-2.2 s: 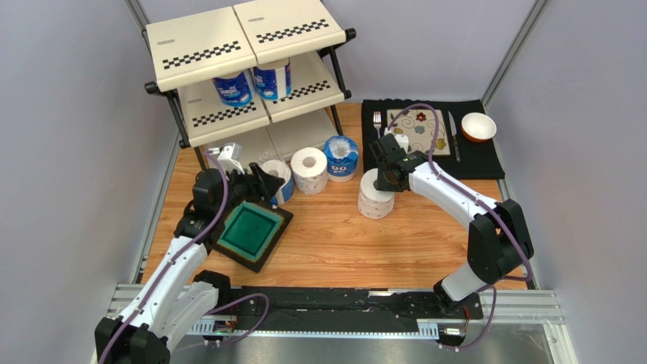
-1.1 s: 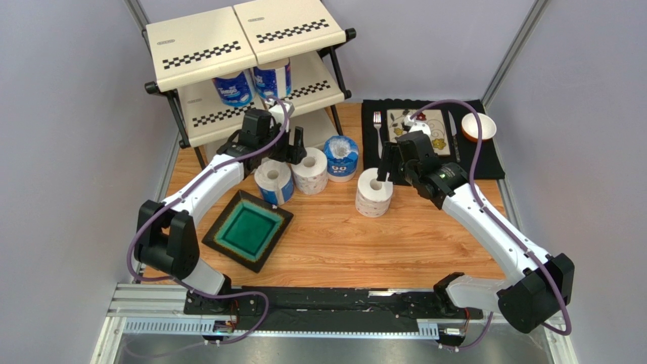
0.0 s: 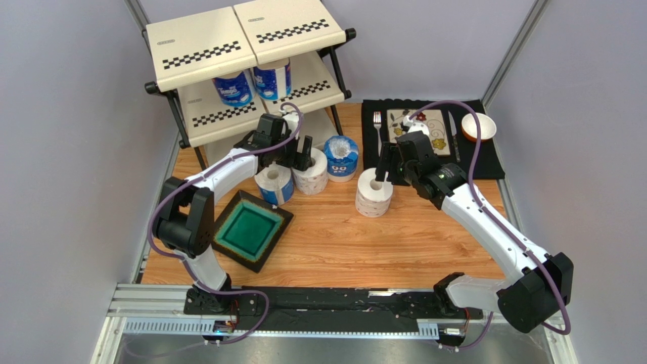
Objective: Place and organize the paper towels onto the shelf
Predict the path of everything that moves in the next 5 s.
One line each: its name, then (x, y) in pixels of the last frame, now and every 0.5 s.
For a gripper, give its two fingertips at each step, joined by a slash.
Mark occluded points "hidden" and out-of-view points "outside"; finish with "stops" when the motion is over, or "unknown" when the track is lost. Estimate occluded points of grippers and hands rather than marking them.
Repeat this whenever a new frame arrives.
white patterned paper roll: (309, 171) (309, 172) (302, 136) (292, 73) (271, 28) (261, 13) stops
robot's left gripper: (291, 158)/(312, 165) (299, 160)/(308, 163) (303, 136)/(312, 139) (273, 61)/(285, 64) outside (229, 5)/(243, 2) (229, 14)/(243, 11) (230, 17)/(243, 14) (217, 14)/(243, 7) (218, 9)/(243, 2) (222, 6)/outside

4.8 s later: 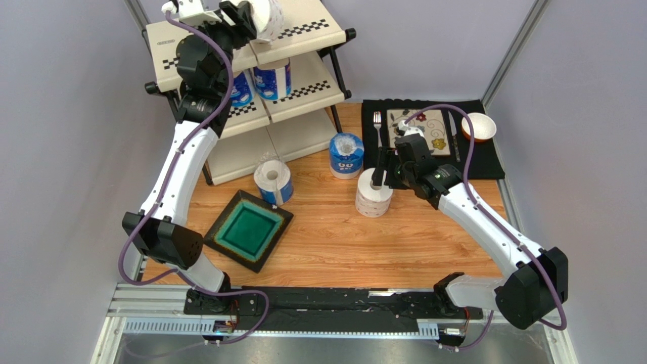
robot's left gripper: (222, 8)/(246, 2) outside outside (222, 6)/outside (200, 19)/(226, 17) (234, 41)/(260, 45) (233, 40)/(258, 45) (235, 34)/(260, 37) (234, 25)/(259, 27) (237, 17)/(259, 19) (237, 18)/(261, 20)

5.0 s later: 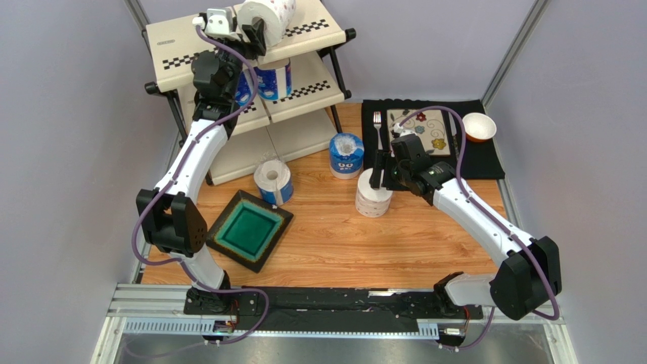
white patterned paper roll: (267, 17) (267, 18) (265, 29) (272, 135) (282, 199) (295, 222) (306, 232) (314, 233) stops
robot's left gripper: (237, 18)/(261, 20) (244, 17)/(256, 18) (236, 28)/(247, 30) (243, 126)/(253, 127) (258, 194)/(267, 195) (278, 216)/(287, 220) (289, 220)/(298, 224) (286, 216)/(308, 226) (282, 220)/(304, 228) (288, 217)/(309, 225) (290, 217)/(311, 226)

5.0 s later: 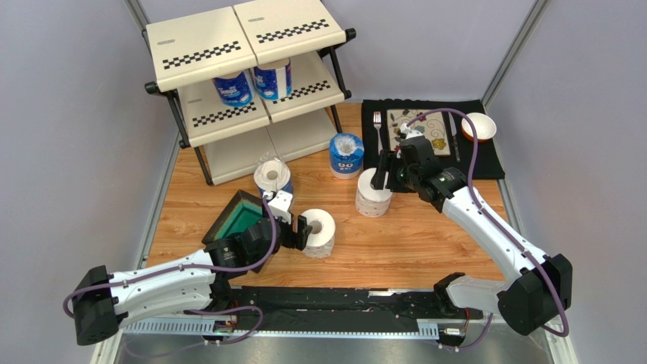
white patterned paper roll: (317, 233) (317, 233) (316, 234) (314, 234) (314, 235) (313, 235) (312, 235) (313, 234) (317, 232) (326, 219) (335, 208)
white patterned paper roll: (374, 193) (374, 193) (374, 193) (374, 193) (378, 191) (381, 189) (385, 187) (391, 196) stops
robot's left gripper: (290, 217)/(311, 226) (290, 216)/(312, 224) (297, 218)/(310, 223) (299, 218)/(308, 222) (300, 219)/(308, 222) (299, 219)/(307, 222) (298, 219)/(306, 222) (299, 218)/(307, 222) (303, 216)/(311, 220) (312, 204)/(321, 208) (320, 190)/(329, 195)
robot's right gripper: (373, 181)/(393, 183) (373, 181)/(393, 183) (373, 183)/(392, 184) (371, 178)/(390, 182) (371, 154)/(390, 160) (357, 142)/(377, 144) (351, 139)/(372, 141) (370, 140)/(394, 140) (393, 142)/(419, 142) (393, 153)/(418, 152) (392, 157)/(418, 156)

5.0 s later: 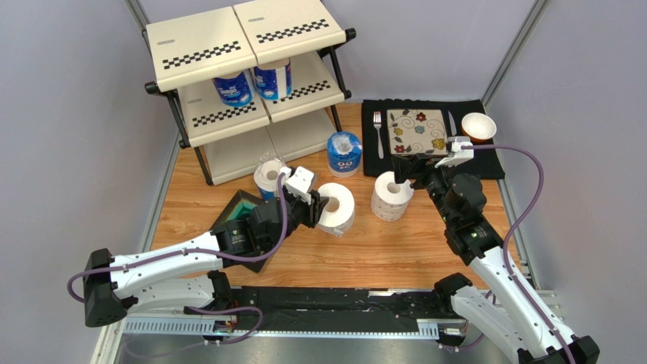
white patterned paper roll: (335, 209) (338, 170) (345, 97) (295, 18) (265, 13) (262, 12) (261, 11) (259, 6) (257, 8) (258, 14) (260, 16)
robot's left gripper: (319, 192)/(328, 197) (322, 155)/(332, 161) (321, 80)/(334, 85) outside/(280, 2) outside outside outside outside outside stops
robot's right gripper: (393, 157)/(418, 156) (392, 158)/(418, 157) (394, 161)/(419, 160) (392, 164)/(418, 163) (388, 167)/(413, 166) (385, 170)/(410, 169) stops

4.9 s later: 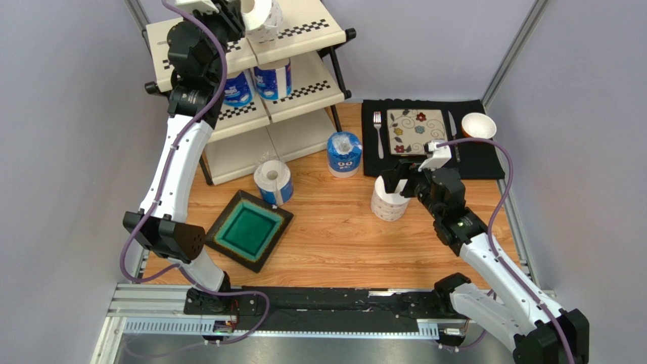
robot's left gripper: outside outside (214, 11)/(238, 7) (287, 133)/(308, 138) (355, 170)/(374, 179) (379, 169)/(400, 182) (373, 173)/(394, 188) (374, 173)/(395, 188) (375, 173)/(391, 184) (383, 178)/(391, 183) (383, 177)/(391, 182)
robot's right gripper: (382, 172)/(407, 171) (382, 172)/(407, 171) (383, 172)/(407, 171) (413, 144)/(443, 152) (439, 137)/(468, 148) (434, 143)/(465, 153) (430, 147)/(461, 155) stops

